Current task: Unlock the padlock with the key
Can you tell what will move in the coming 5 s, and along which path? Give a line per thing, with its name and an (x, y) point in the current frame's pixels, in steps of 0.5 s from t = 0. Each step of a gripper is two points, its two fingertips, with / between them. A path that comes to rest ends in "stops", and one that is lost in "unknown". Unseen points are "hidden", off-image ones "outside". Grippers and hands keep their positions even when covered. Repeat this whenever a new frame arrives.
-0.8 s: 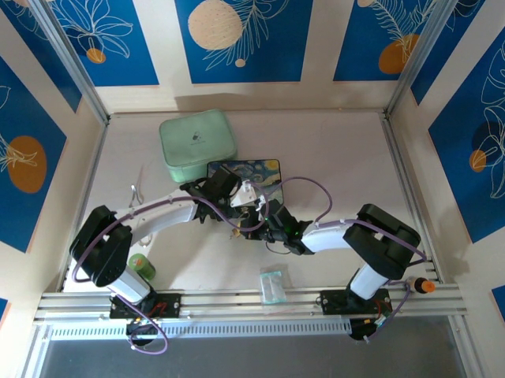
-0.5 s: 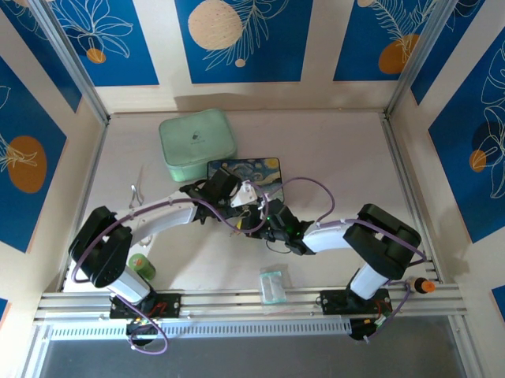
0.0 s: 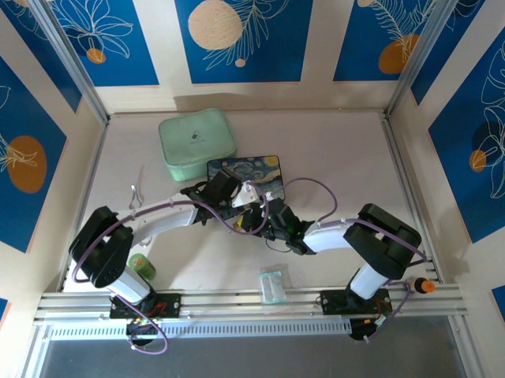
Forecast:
Starry Night tin box: (245, 183) (245, 183) (244, 183) (243, 183) (242, 183) (240, 183) (238, 181) (237, 179) (236, 177) stops
brass padlock with key: (239, 224) (245, 222) (245, 221) (245, 220) (245, 219) (246, 218) (245, 216) (244, 215) (244, 213) (246, 210) (249, 206)
robot's right gripper: (243, 220)/(244, 220) (256, 221)/(257, 221) (245, 224)/(258, 227) (241, 228)/(257, 228) (240, 222)/(250, 222) (245, 224)/(248, 225) (238, 219)/(240, 220) (238, 214)/(239, 215) (240, 210)/(241, 212) (242, 206)/(243, 208) (251, 199)/(252, 200)

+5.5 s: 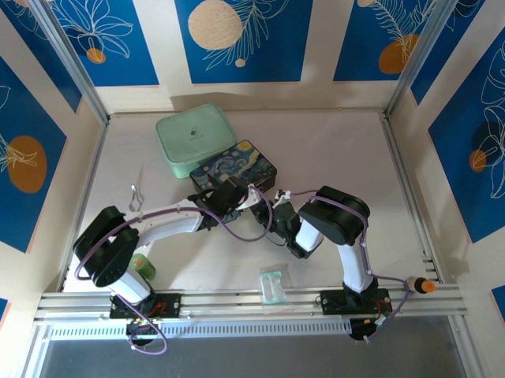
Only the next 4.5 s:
Starry Night tin box: (234, 176) (234, 176) (230, 176) (227, 176) (224, 176) (221, 176) stops
brass padlock with key: (252, 204) (264, 201) (277, 215) (288, 218) (298, 222) (307, 224) stops
robot's left gripper: (231, 196)/(235, 205) (231, 196)/(235, 205) (221, 192)/(230, 212) (203, 193)/(225, 208) (184, 200)/(211, 206) (170, 198)/(199, 201) (158, 189)/(190, 189) (132, 194)/(163, 191) (133, 191)/(161, 187) (142, 181)/(170, 180)
robot's right gripper: (252, 199)/(253, 200) (265, 196)/(266, 198) (275, 214)/(277, 215) (291, 223)/(294, 224) (303, 225)/(309, 227) (307, 226)/(321, 228) (306, 200)/(334, 204) (325, 184)/(352, 186) (329, 177)/(355, 180) (324, 176)/(349, 178)

